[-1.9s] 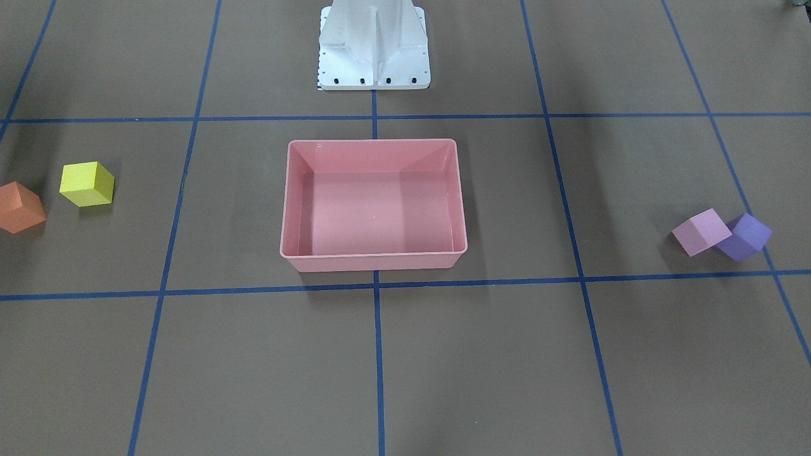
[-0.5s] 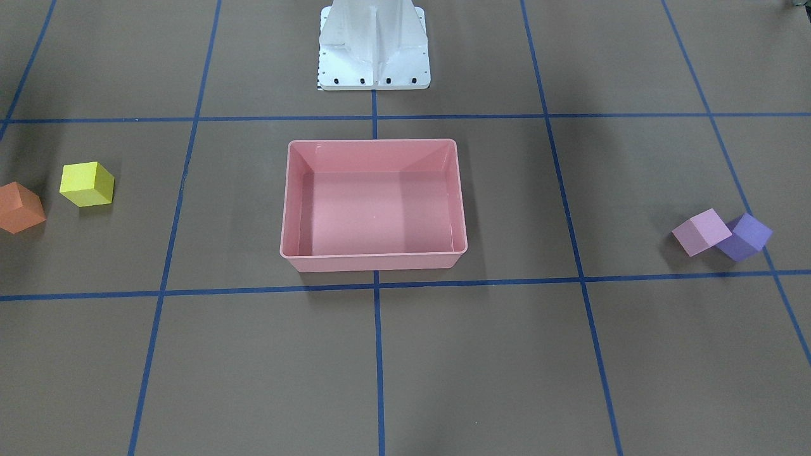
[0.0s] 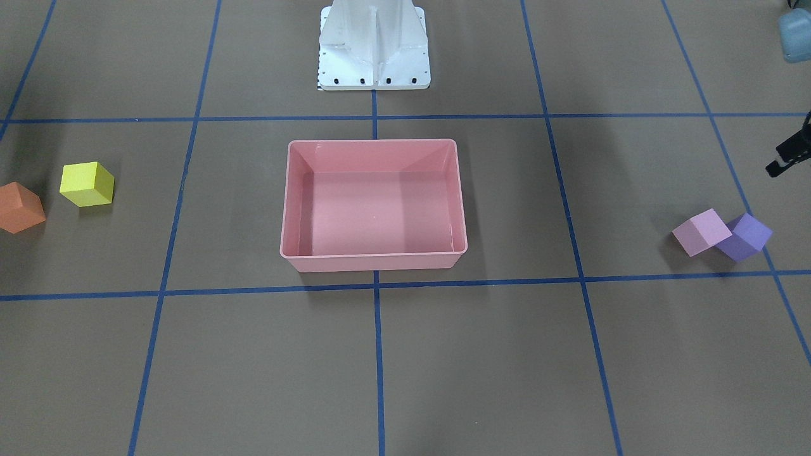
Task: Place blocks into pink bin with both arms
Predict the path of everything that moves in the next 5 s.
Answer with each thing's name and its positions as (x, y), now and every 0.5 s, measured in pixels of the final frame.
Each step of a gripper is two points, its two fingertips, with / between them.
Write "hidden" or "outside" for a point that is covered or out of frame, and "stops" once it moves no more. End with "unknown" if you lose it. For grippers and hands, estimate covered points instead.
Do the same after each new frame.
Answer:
light pink block: (701, 233) (701, 233) (701, 233) (701, 233) (701, 233) (702, 231) (703, 230) (702, 227) (667, 218) (612, 203) (535, 182)
robot's left gripper: outside/(770, 174) (740, 189)/(701, 199) (730, 205)/(692, 213) (724, 208)/(686, 216) (717, 211)/(680, 219) (719, 222)/(681, 231) (713, 227)/(684, 234) (715, 221)/(690, 227) (694, 212)/(667, 221) (603, 189)/(576, 201) (531, 165)/(504, 178)
robot's right gripper: outside outside outside outside outside outside outside outside outside (9, 186)/outside (59, 183)/(11, 192)

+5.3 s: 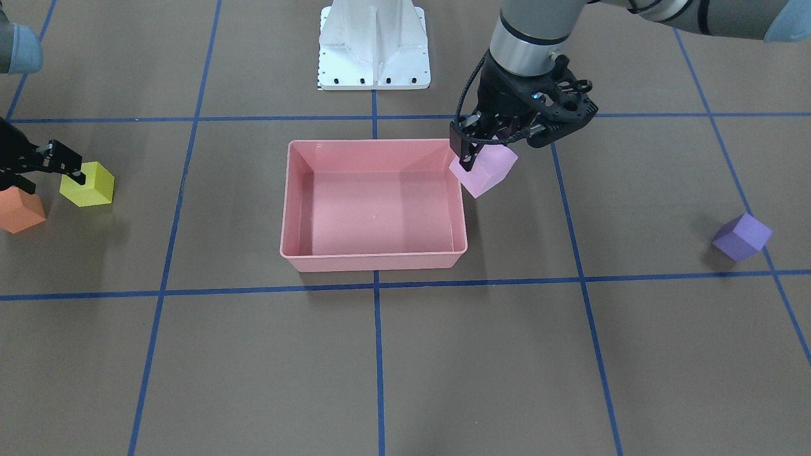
light pink block: (483, 168) (445, 168) (408, 168) (372, 168) (360, 184) (348, 199) (337, 213) stops
yellow block: (87, 184) (87, 184) (87, 184) (87, 183) (86, 180) (84, 176) (88, 171) (128, 158) (172, 150) (228, 153) (290, 162)
robot's left gripper: (494, 156)/(467, 169) (460, 146)/(433, 158) (415, 139)/(389, 152) (382, 159)/(357, 172) (378, 167)/(353, 179) (384, 158)/(342, 178) (391, 159)/(345, 175) (483, 185)/(429, 195) (657, 213)/(601, 211) (771, 234)/(715, 215) (803, 244)/(753, 218)
robot's right gripper: (81, 182)/(35, 190) (96, 180)/(50, 188) (101, 179)/(55, 187) (104, 178)/(59, 186) (105, 181)/(64, 189) (103, 182)/(72, 188) (99, 166)/(68, 172) (138, 153)/(103, 160) (191, 143)/(153, 152) (248, 147)/(210, 156) (308, 155)/(272, 161)

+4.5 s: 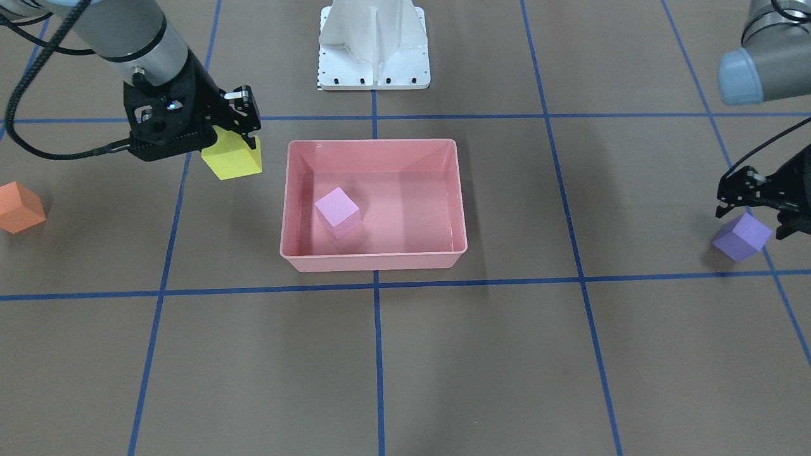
yellow block: (232, 153) (294, 163) (324, 173) (341, 175) (356, 175) (370, 175) (405, 189) (411, 189) stops
robot's left gripper: (775, 235)/(720, 215) (804, 245)/(754, 219) (806, 246)/(759, 221) (805, 243)/(759, 220) (806, 246)/(760, 224) (805, 250)/(759, 231) (801, 249)/(755, 230) (777, 241)/(734, 223) (770, 239)/(728, 222) (761, 240)/(720, 223) (758, 240)/(717, 222)
robot's right gripper: (252, 147)/(214, 156) (311, 156)/(276, 161) (340, 171)/(308, 176) (346, 180)/(315, 184) (359, 178)/(328, 182) (384, 171)/(353, 176) (407, 174)/(366, 179) (413, 173)/(366, 179) (413, 173)/(366, 179) (412, 174)/(364, 179) (345, 173)/(293, 180)

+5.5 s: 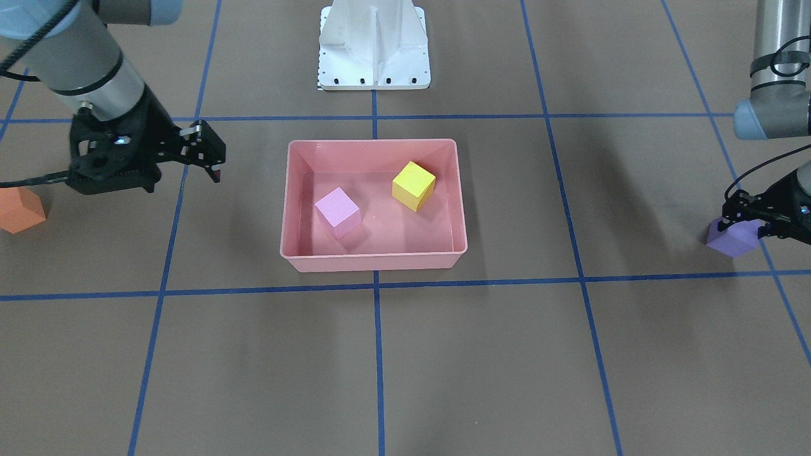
purple block: (735, 234) (721, 225) (689, 206) (627, 174) (542, 146) (478, 130) (460, 127) (439, 126) (397, 155) (384, 175) (372, 195)
orange block: (18, 208) (18, 208) (18, 208) (18, 208) (18, 208) (18, 208) (18, 208) (18, 208) (18, 208) (24, 201) (30, 194)
robot's left gripper: (747, 239)/(720, 228) (735, 241)/(708, 232) (720, 205)/(688, 196) (673, 170)/(636, 165) (548, 142)/(510, 140) (494, 124)/(456, 124) (486, 121)/(448, 120) (456, 121)/(419, 121) (412, 148)/(378, 150) (414, 156)/(360, 159) (422, 157)/(367, 158)
robot's right gripper: (219, 179)/(158, 188) (89, 186)/(22, 200) (3, 192)/outside outside (0, 203)/outside (24, 198)/outside (29, 198)/outside (32, 198)/outside (33, 198)/outside (32, 204)/(0, 216) (31, 192)/outside

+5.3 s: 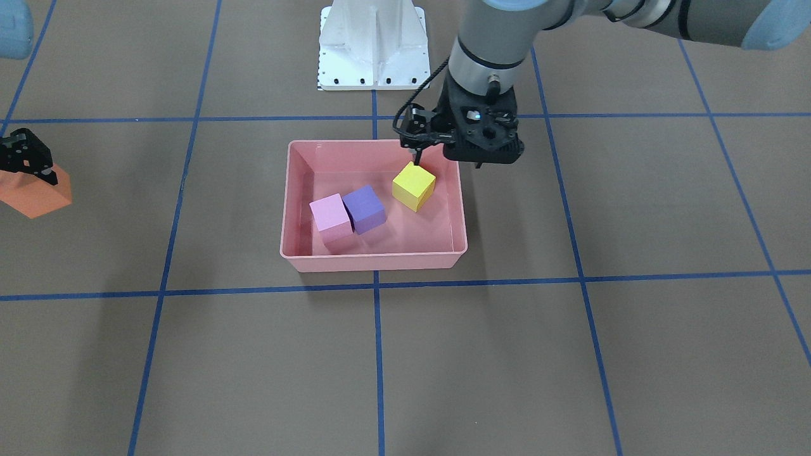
orange block: (34, 190) (138, 172) (241, 155) (315, 147) (328, 159) (342, 171) stops
robot's left gripper: (472, 166)/(417, 163) (621, 192)/(563, 182) (674, 197)/(616, 186) (688, 202)/(630, 191) (691, 205)/(634, 194) (692, 206)/(635, 196) (698, 205)/(640, 196) (727, 204)/(670, 200) outside/(756, 192) outside outside
robot's right gripper: (52, 180)/(13, 193) (180, 162)/(143, 170) (298, 148)/(265, 152) (338, 142)/(306, 144) (346, 158)/(313, 160) (351, 161)/(305, 165) (319, 158)/(267, 162) (163, 166)/(96, 173) outside outside outside

